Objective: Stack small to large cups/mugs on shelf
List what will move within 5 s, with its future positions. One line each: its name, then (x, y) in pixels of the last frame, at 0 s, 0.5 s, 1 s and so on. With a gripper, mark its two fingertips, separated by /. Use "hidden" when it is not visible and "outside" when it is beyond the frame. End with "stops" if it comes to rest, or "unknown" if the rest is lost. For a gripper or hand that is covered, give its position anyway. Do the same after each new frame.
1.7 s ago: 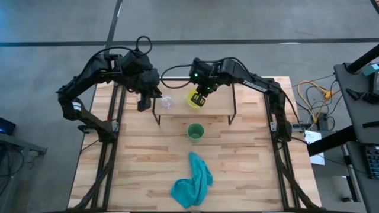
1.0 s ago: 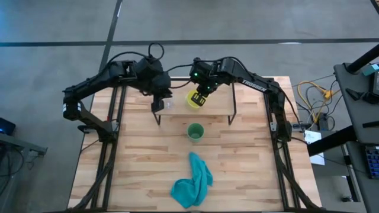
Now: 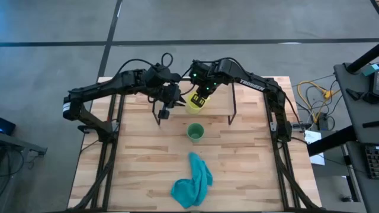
robot's left gripper: (185, 102)/(185, 104) (188, 106)/(187, 108) (189, 107)/(188, 109) (189, 107)/(188, 109) (188, 107)/(188, 109) (188, 107)/(188, 109) (190, 110)/(190, 111) (190, 107)/(190, 109) (189, 104)/(189, 106) (189, 101)/(188, 103) (189, 101)/(188, 103)
robot's right gripper: (200, 95)/(200, 95) (199, 95)/(199, 95) (199, 95)/(200, 94) (199, 96)/(200, 94) (199, 91)/(200, 89) (210, 94)/(211, 92) (209, 100)/(210, 99) (207, 100)/(208, 99) (206, 102)/(207, 101) (203, 109)/(203, 107) (201, 109)/(202, 107)

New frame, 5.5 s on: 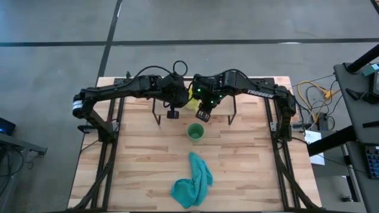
robot's left gripper: (186, 100)/(186, 101) (185, 98)/(185, 100) (185, 96)/(184, 98) (183, 94)/(183, 96) (175, 89)/(175, 91) (173, 90)/(173, 92) (168, 88)/(168, 90) (160, 82)/(160, 85) (160, 81)/(160, 83) (159, 81)/(159, 83) (157, 80)/(157, 82)
robot's right gripper: (201, 110)/(202, 108) (198, 111)/(198, 109) (195, 112)/(196, 110) (191, 110)/(192, 109) (192, 111)/(193, 109) (196, 115)/(197, 113) (202, 125)/(203, 123) (201, 129)/(202, 127) stops

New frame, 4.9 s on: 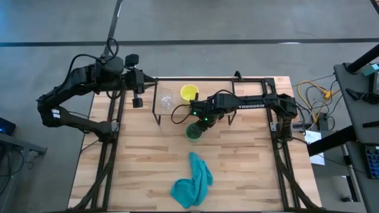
green cup: (194, 133) (195, 133) (199, 134) (209, 121) (213, 98) (217, 93) (217, 95) stops
robot's right gripper: (200, 129)/(202, 128) (200, 130)/(202, 129) (203, 130)/(203, 130) (217, 113)/(217, 113) (219, 92)/(219, 92) (223, 85)/(223, 85) (223, 87)/(223, 87) (224, 90)/(224, 90) (223, 89)/(224, 88) stops

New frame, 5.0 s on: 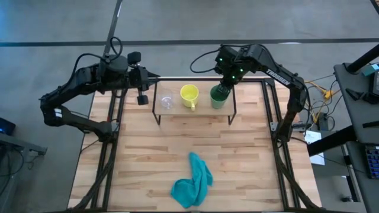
robot's left gripper: (160, 76)/(160, 79) (157, 75)/(158, 78) (151, 79)/(151, 81) (134, 80)/(135, 82) (111, 81)/(112, 83) (108, 93)/(109, 95) (113, 97)/(113, 98) (118, 99)/(119, 101) (133, 103)/(134, 104) (144, 117)/(144, 119) (149, 121)/(149, 123)
robot's right gripper: (222, 87)/(223, 87) (227, 85)/(227, 84) (234, 81)/(234, 80) (230, 88)/(230, 88) (235, 102)/(235, 102) (238, 118)/(238, 117) (239, 123)/(239, 123) (240, 126)/(240, 125) (239, 126)/(239, 126) (238, 128)/(238, 128) (237, 129)/(237, 129)

